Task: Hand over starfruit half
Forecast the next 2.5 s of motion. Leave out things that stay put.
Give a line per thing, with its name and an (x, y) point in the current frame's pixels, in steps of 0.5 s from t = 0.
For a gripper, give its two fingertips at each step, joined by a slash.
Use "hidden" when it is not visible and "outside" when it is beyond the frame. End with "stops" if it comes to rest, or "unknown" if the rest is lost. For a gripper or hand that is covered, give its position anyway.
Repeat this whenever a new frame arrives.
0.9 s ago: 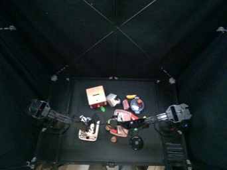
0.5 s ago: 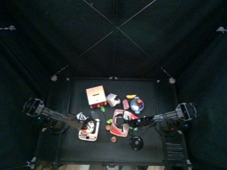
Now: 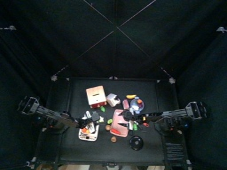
yellow-green starfruit half: (101, 120) (110, 121) (114, 118) (116, 118) stops
robot's left gripper: (97, 118)/(99, 124) (108, 119)/(108, 126) (112, 116)/(112, 123) (114, 116)/(114, 122) stops

